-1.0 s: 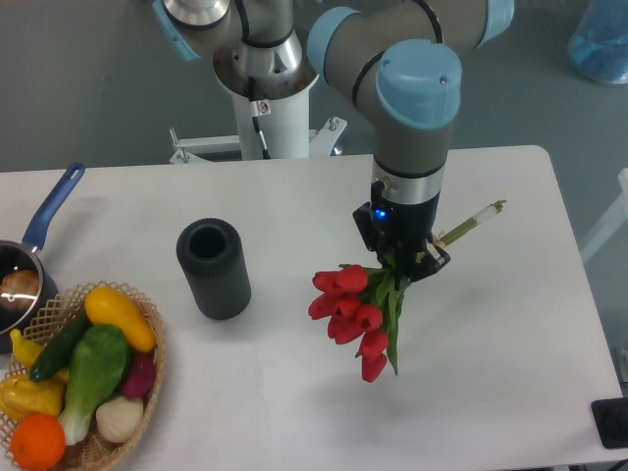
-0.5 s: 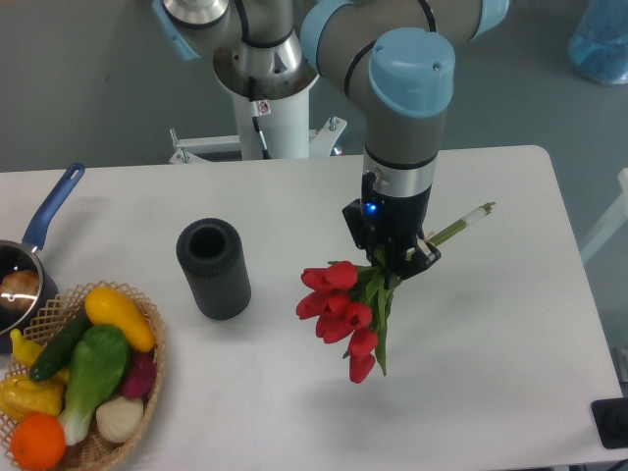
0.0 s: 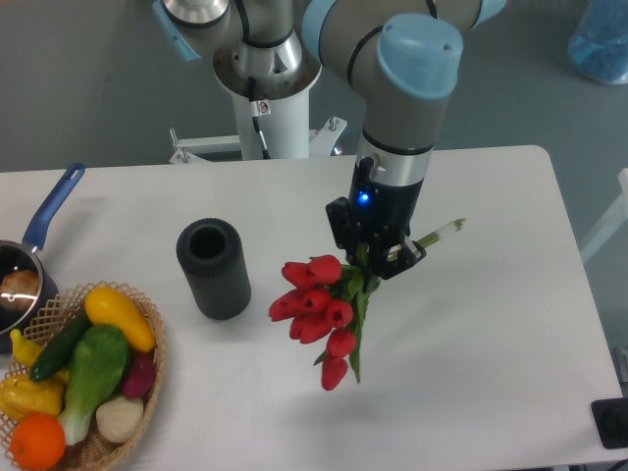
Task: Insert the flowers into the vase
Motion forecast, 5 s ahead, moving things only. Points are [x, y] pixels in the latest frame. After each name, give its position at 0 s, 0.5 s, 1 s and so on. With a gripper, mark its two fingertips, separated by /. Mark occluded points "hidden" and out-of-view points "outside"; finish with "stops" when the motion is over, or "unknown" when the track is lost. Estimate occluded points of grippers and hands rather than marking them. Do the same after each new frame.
red tulip bouquet: [339, 302] [268, 315] [216, 292] [183, 250] [166, 198] [178, 184] [182, 189] [185, 198] [187, 210] [197, 239] [196, 248]
gripper: [369, 288]/[356, 279] [299, 301]/[285, 291] [243, 289]/[235, 283] [204, 277]/[192, 266] [185, 224]/[172, 209] [189, 205]/[177, 190] [193, 209]/[181, 194] [194, 215]/[182, 200] [195, 222]/[183, 207] [210, 246]/[197, 231] [212, 251]/[199, 236]

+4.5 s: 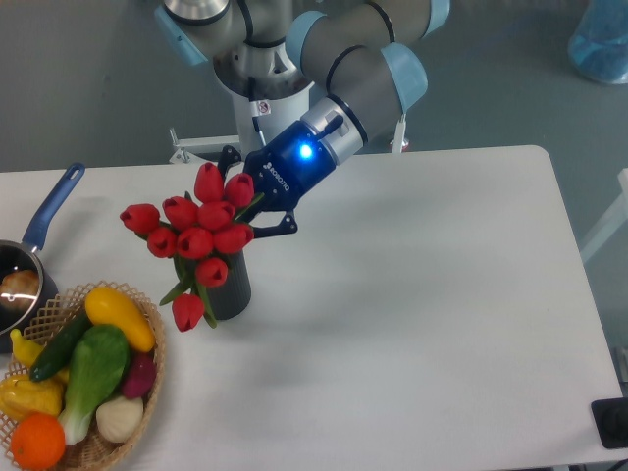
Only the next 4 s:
red tulip bouquet: [197, 239] [196, 248] [195, 257] [196, 246] [202, 242] [207, 241] [202, 238] stops
gripper: [210, 246]/[197, 231] [212, 251]/[199, 236] [219, 259]/[196, 232] [241, 267]/[197, 219] [246, 260]/[201, 214] [283, 249]/[233, 207] [313, 248]/[261, 209] [380, 257]/[326, 227] [456, 247]/[404, 222]

